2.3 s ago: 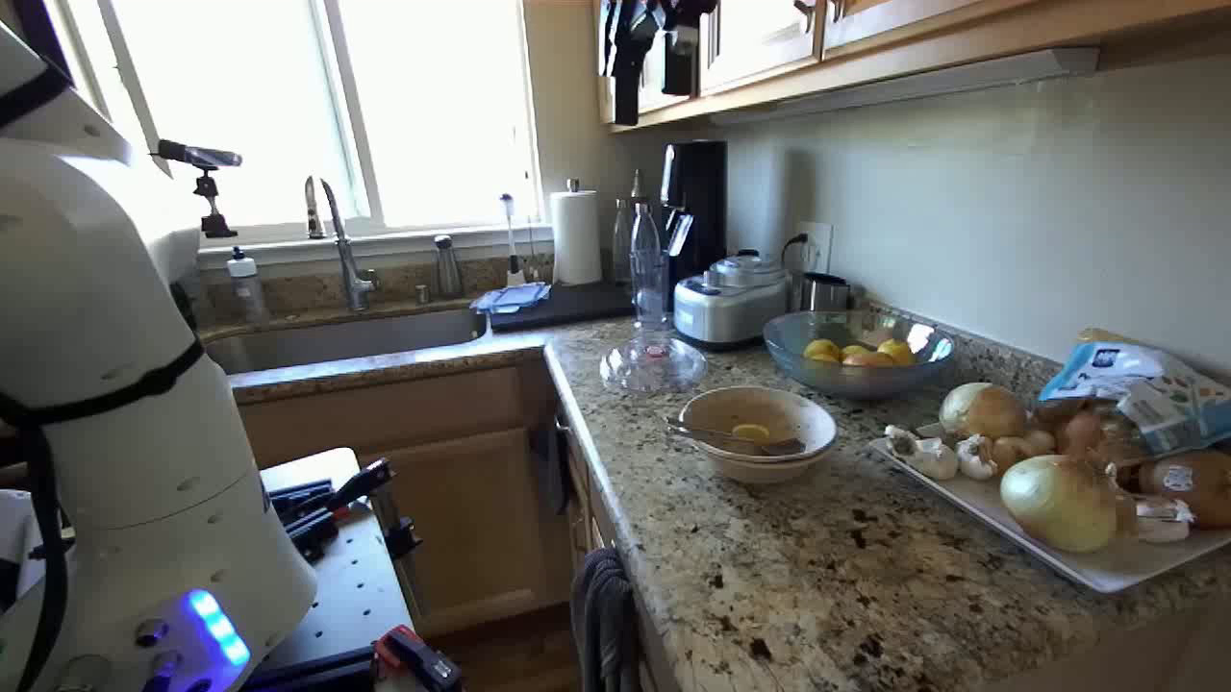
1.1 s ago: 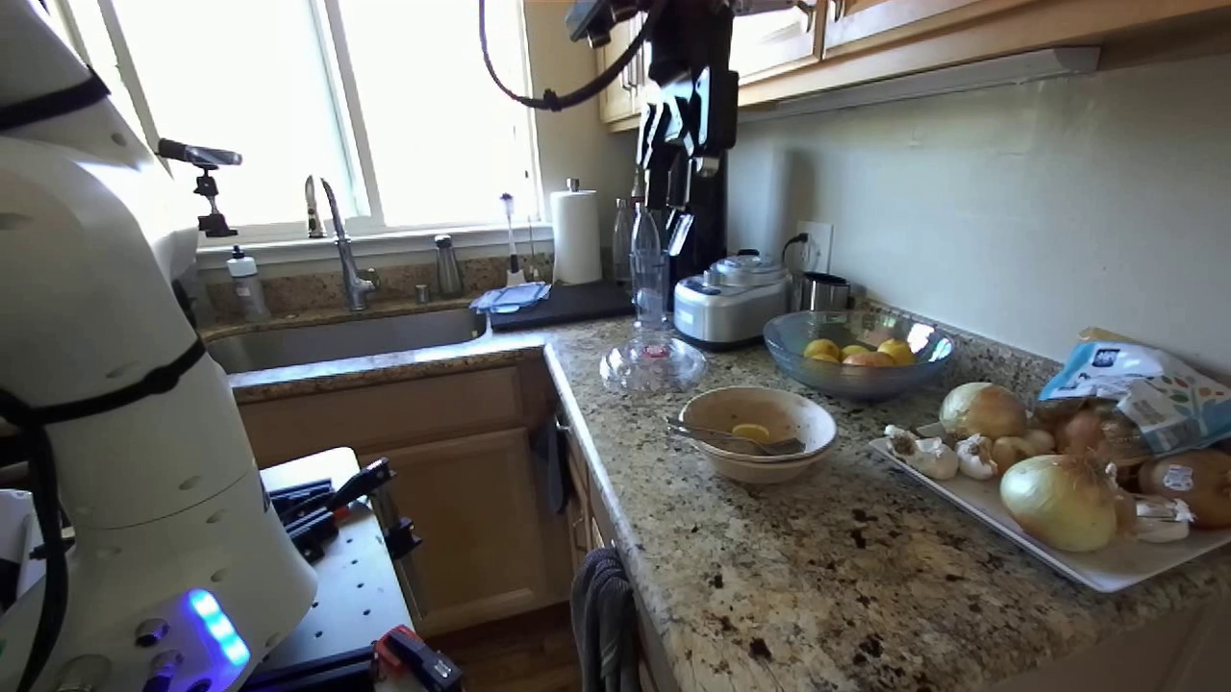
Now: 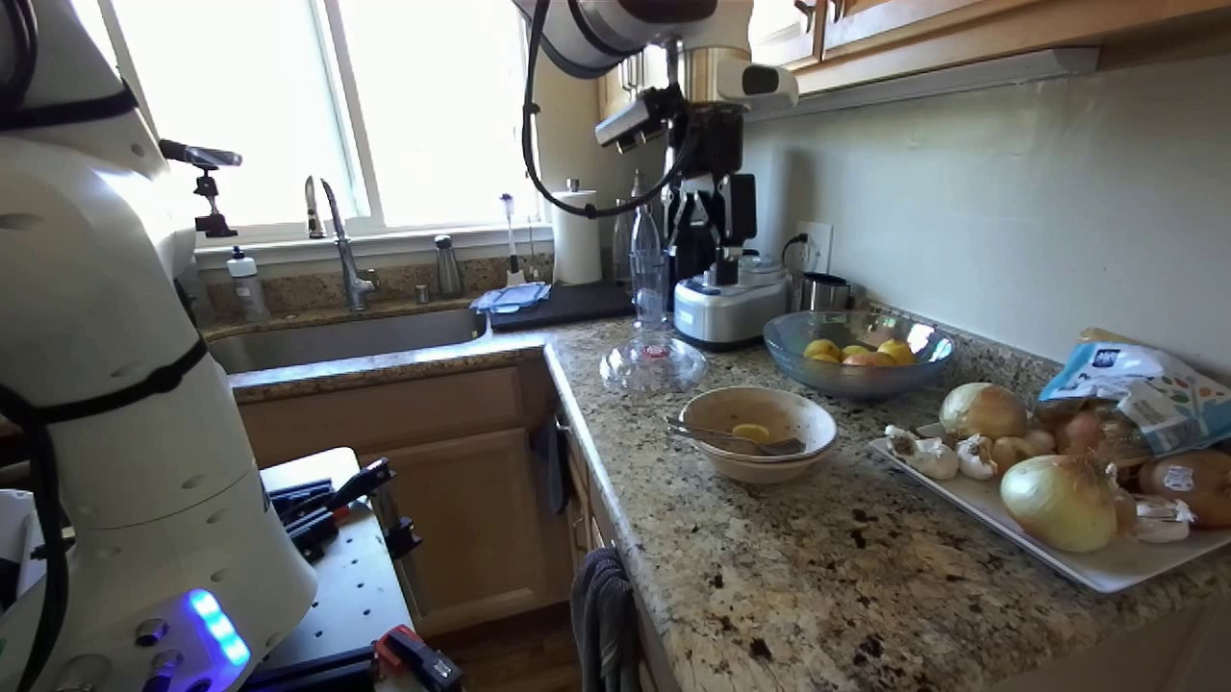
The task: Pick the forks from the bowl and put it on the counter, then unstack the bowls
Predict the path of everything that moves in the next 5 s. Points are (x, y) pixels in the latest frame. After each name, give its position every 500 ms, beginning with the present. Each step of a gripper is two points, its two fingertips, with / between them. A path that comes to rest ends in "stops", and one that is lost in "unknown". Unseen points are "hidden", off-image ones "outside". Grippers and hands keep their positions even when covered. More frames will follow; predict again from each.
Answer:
silver fork: (733, 440) (733, 440) (733, 440) (733, 440) (733, 440) (733, 440) (734, 441) (737, 442) (728, 426) (708, 387) (692, 361)
gripper: (729, 285)/(689, 280) (731, 377)/(694, 359) (729, 391)/(693, 372) (733, 424)/(692, 403) (747, 451)/(704, 427) (753, 453)/(718, 434) (744, 450)/(731, 443) (740, 448)/(736, 445) (742, 436)/(737, 433) (731, 396)/(726, 393) (687, 358)/(683, 356)

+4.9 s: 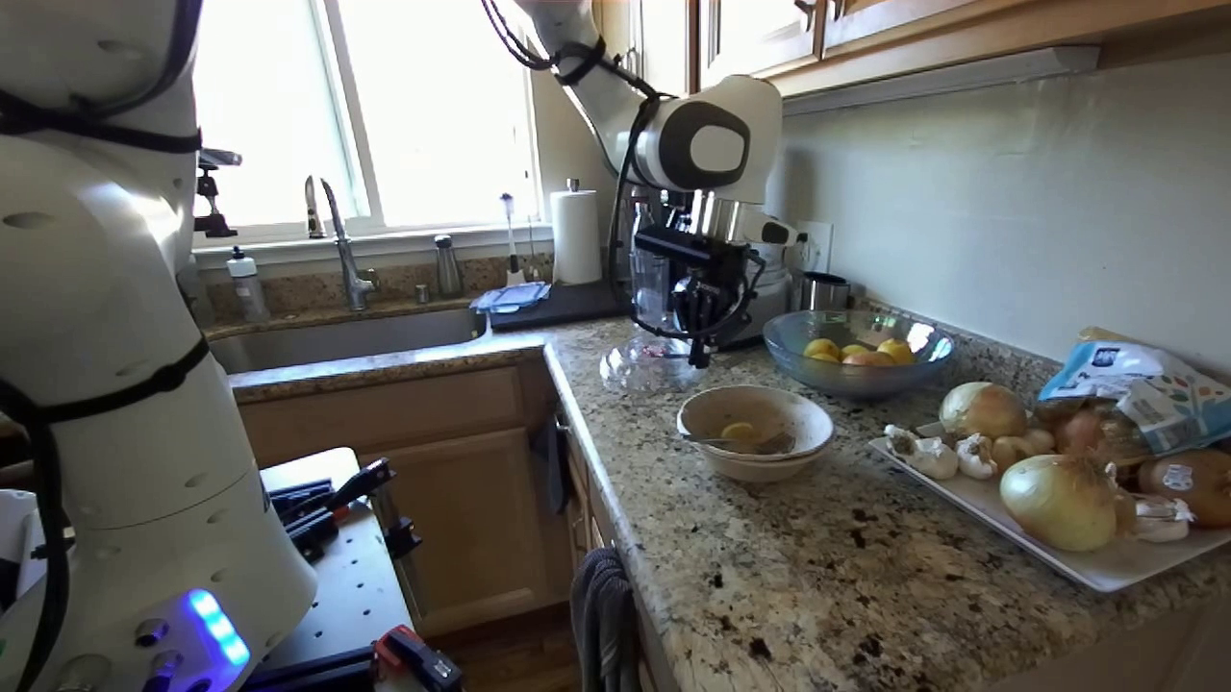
silver fork: (692, 358) (690, 371) (687, 385) (685, 398) stops
gripper: (702, 367)/(698, 365) (667, 344)/(664, 342) (676, 376)/(673, 374) (685, 397)/(682, 395) (703, 380)/(686, 372) (704, 356)/(670, 347) (741, 353)/(697, 345) (762, 409)/(712, 393) (747, 437)/(699, 415) (745, 460)/(697, 435) (742, 462)/(709, 443)

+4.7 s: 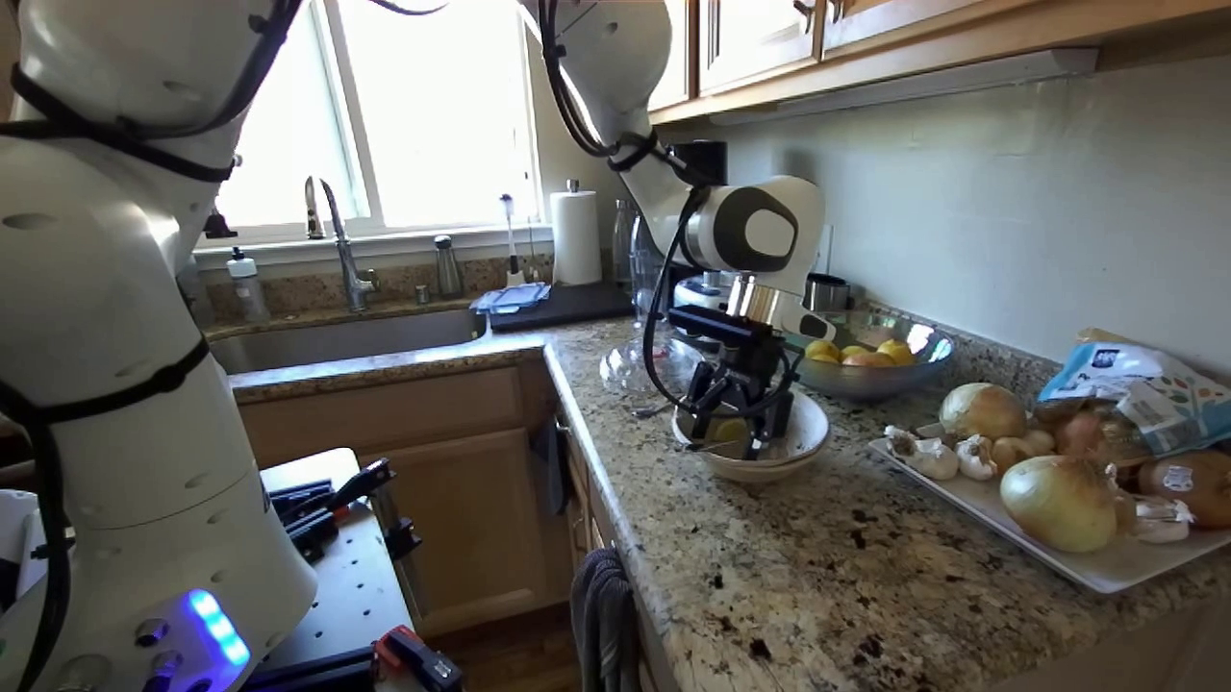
silver fork: (737, 444) (735, 444) (735, 444) (736, 428) (723, 388) (691, 353) (673, 351) (679, 377) (687, 394) (692, 401) (692, 406)
gripper: (747, 463)/(701, 439) (737, 460)/(712, 446) (724, 454)/(720, 452) (729, 438)/(725, 436) (719, 398)/(715, 396) (688, 359)/(684, 358) (665, 357)/(661, 355) (674, 388)/(671, 386) (683, 401)/(681, 399) (693, 405)/(685, 398) (698, 402)/(676, 385)

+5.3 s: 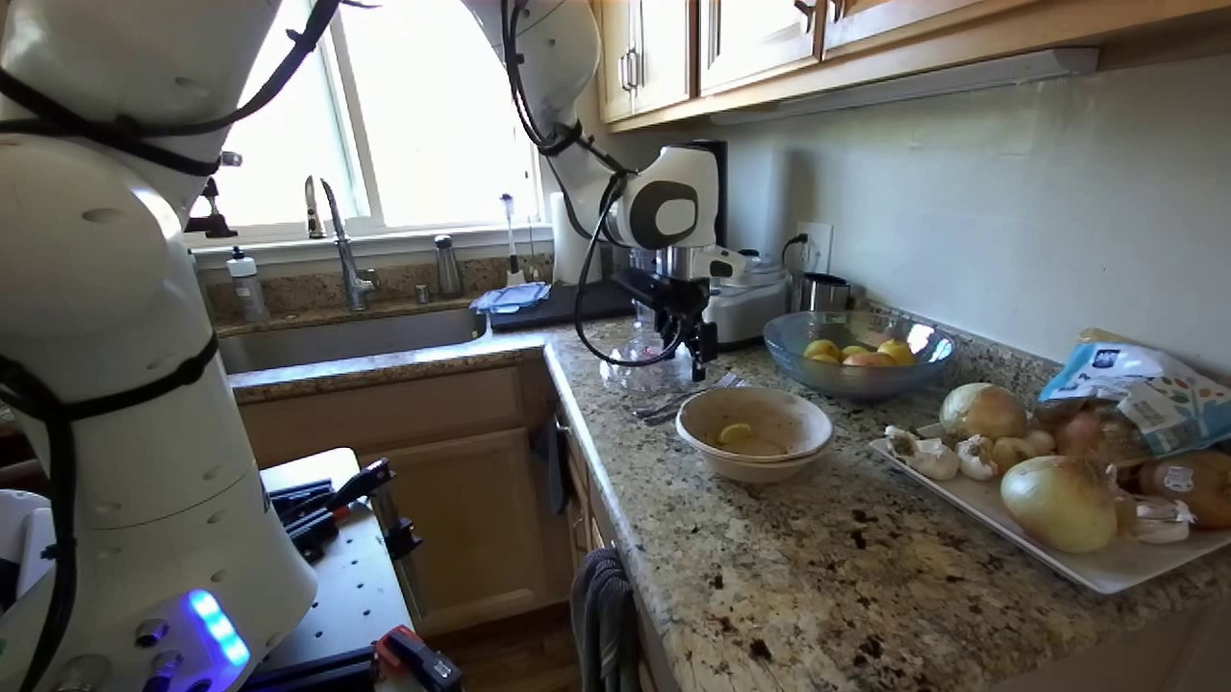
cream bowl: (754, 429) (754, 429) (754, 429) (754, 429) (757, 431) (765, 441) (773, 462) stops
cream bowl: (756, 440) (756, 440) (756, 440) (756, 440) (757, 445) (765, 454) (774, 475) (777, 480) stops
yellow lemon wedge: (735, 432) (735, 432) (735, 432) (735, 432) (741, 435) (748, 441) (756, 462) stops
gripper: (698, 378)/(670, 358) (713, 364)/(681, 352) (720, 386)/(689, 378) (718, 404)/(700, 399) (712, 405)/(708, 403) (720, 406)/(718, 405) (729, 427)/(727, 427) (738, 429)/(724, 426) (744, 425)/(723, 421) (741, 425)/(735, 424) (741, 424)/(739, 424)

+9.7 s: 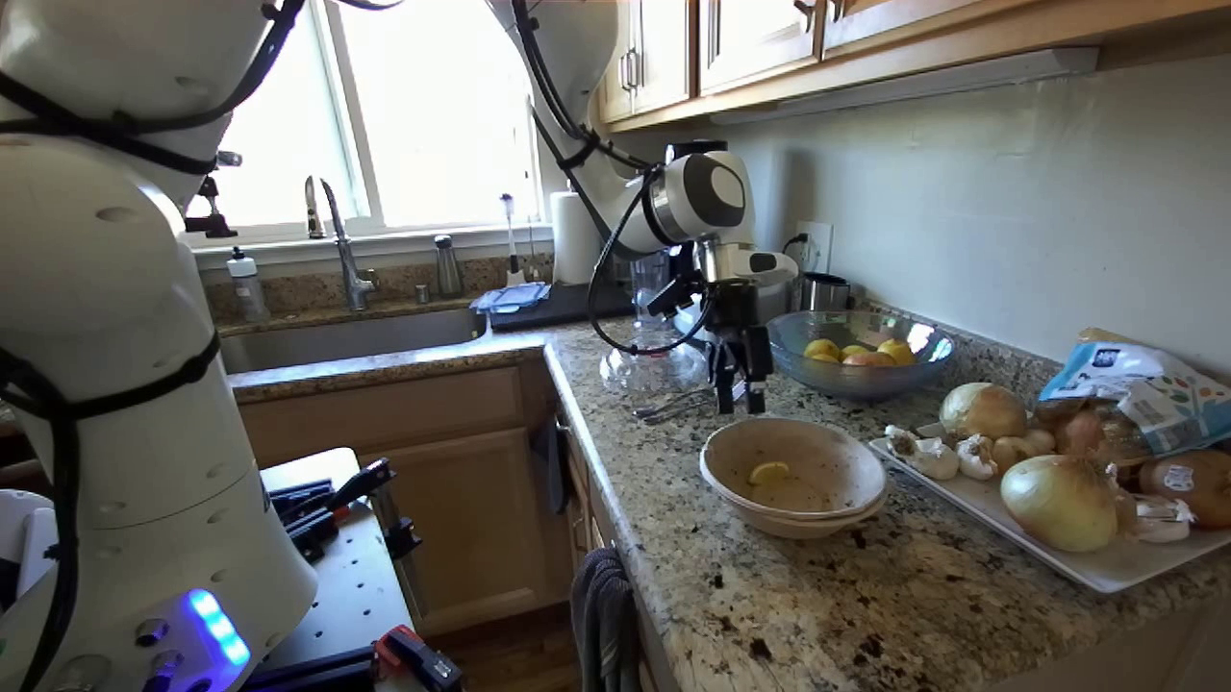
gripper: (756, 412)/(728, 413) (754, 422)/(736, 421) (747, 425)/(742, 425) (744, 425)/(741, 425) (746, 419)/(744, 418) (751, 409)/(745, 409) (765, 414)/(740, 410) (767, 418)/(732, 411) (760, 433)/(734, 426) (749, 438)/(737, 434) (746, 437)/(730, 432)

